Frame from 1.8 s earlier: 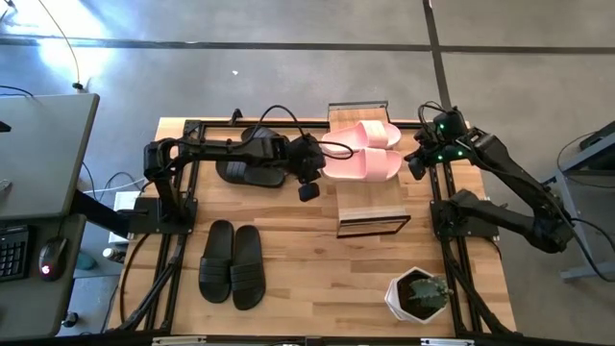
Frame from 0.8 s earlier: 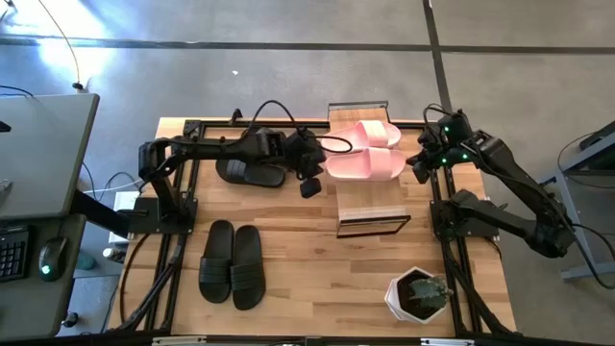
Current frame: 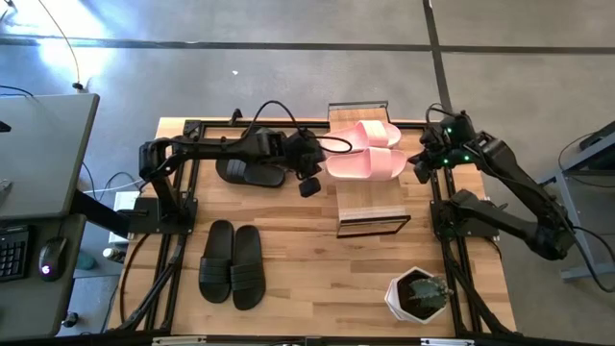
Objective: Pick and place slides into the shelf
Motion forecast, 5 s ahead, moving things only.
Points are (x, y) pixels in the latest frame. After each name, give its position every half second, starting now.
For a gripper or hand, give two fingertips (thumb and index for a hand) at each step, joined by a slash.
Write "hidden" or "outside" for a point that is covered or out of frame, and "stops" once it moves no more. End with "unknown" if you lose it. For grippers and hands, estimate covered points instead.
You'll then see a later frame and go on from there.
robot's left gripper: (321, 170)/(321, 171) (293, 167)/(293, 167) (259, 160)/(259, 160) (250, 185)/(250, 185) (256, 241)/(256, 241) (239, 261)/(239, 262) (245, 260)/(245, 261) (250, 245)/(250, 245) (255, 161)/(256, 161) (247, 158)/(247, 158) (249, 161)/(249, 161)

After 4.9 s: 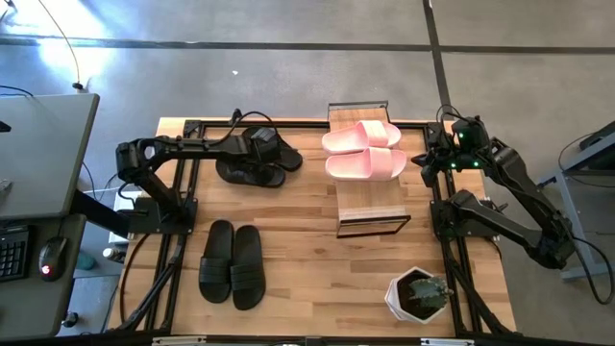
black slide sandal: (250, 171) (250, 171) (250, 171) (248, 172) (244, 173) (246, 174) (256, 180) (267, 187) (279, 195) (294, 190) (298, 191)
robot's left gripper: (249, 161)/(249, 161) (246, 163)/(250, 167) (240, 158)/(249, 166) (238, 160)/(245, 168) (237, 160)/(238, 161) (237, 160)/(237, 160) (246, 158)/(246, 158) (278, 185)/(278, 185) (288, 185)/(288, 185) (304, 179)/(304, 179) (308, 182)/(308, 182)

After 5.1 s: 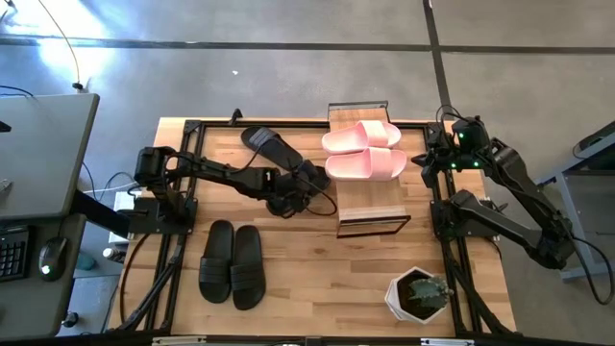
black slide sandal: (271, 148) (271, 148) (271, 148) (271, 148) (271, 148) (271, 148) (271, 148) (269, 148) (268, 148) (265, 148) (263, 184)
robot's left gripper: (309, 184)/(309, 184) (310, 189)/(309, 189) (311, 183)/(305, 187) (303, 168)/(296, 177) (269, 135)/(272, 144) (264, 134)/(268, 141) (262, 136)/(266, 143) (259, 131)/(263, 137) (260, 134)/(260, 135) (259, 127)/(260, 127) (267, 161)/(267, 161)

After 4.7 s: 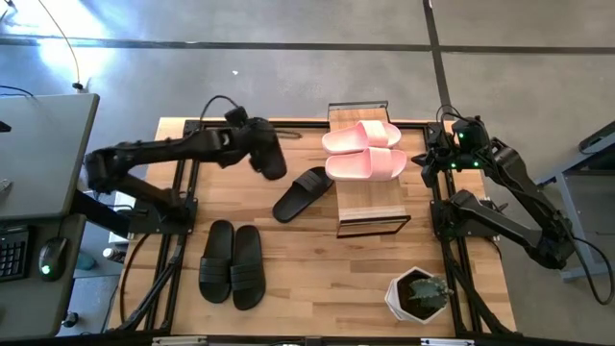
black slide sandal: (264, 149) (262, 207) (281, 238) (296, 241) (303, 231) (307, 223) (310, 219) (309, 215) stops
robot's left gripper: (260, 131)/(260, 131) (272, 187)/(272, 187) (292, 229)/(292, 229) (306, 231)/(306, 231) (315, 219)/(315, 219) (320, 211)/(320, 211) (321, 211)/(319, 213) (319, 195)/(313, 203) (317, 199)/(311, 207) (303, 189)/(299, 198) (300, 170)/(297, 180)

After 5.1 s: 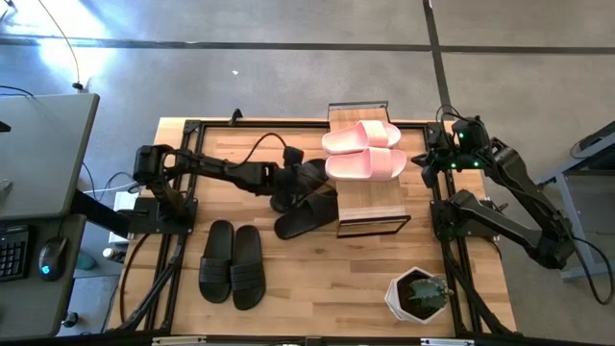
black slide sandal: (300, 185) (299, 183) (299, 181) (296, 176) (288, 165) (284, 154) (294, 152) (298, 147) (303, 146) (310, 145) (311, 146)
human hand: outside outside outside outside outside (226, 336)/(229, 326) (242, 320)/(247, 308) (255, 306)/(263, 293) (265, 304)/(275, 290) (271, 303)/(282, 289) (270, 302)/(281, 288)
robot's left gripper: (302, 167)/(300, 178) (307, 172)/(303, 181) (305, 164)/(304, 168) (296, 159)/(296, 159) (293, 143)/(293, 143) (286, 137)/(286, 137) (299, 139)/(299, 139) (307, 134)/(307, 134) (315, 133)/(315, 133) (323, 133)/(323, 133) (322, 131)/(320, 133)

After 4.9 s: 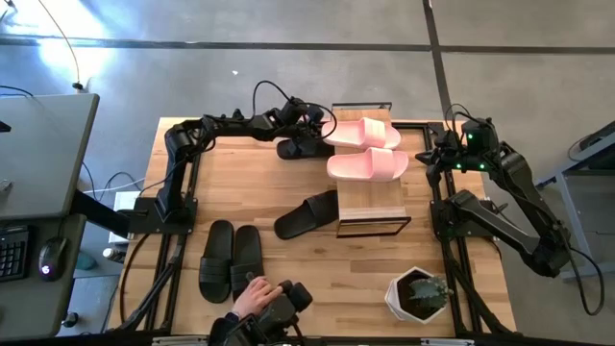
black slide sandal: (310, 146) (312, 144) (310, 143) (308, 142) (306, 142) (305, 141) (315, 143) (329, 145) (337, 146) stops
human hand: (270, 302)/(282, 288) (270, 301)/(281, 286) (257, 312)/(266, 299) (245, 323)/(252, 311) outside outside outside outside outside outside outside
robot's left gripper: (322, 132)/(321, 134) (320, 129)/(317, 135) (317, 124)/(313, 132) (298, 126)/(296, 134) (270, 132)/(272, 134) (268, 137)/(268, 137) (283, 143)/(284, 143) (300, 147)/(300, 147) (309, 142)/(309, 142) (309, 137)/(309, 137) (299, 143)/(299, 143)

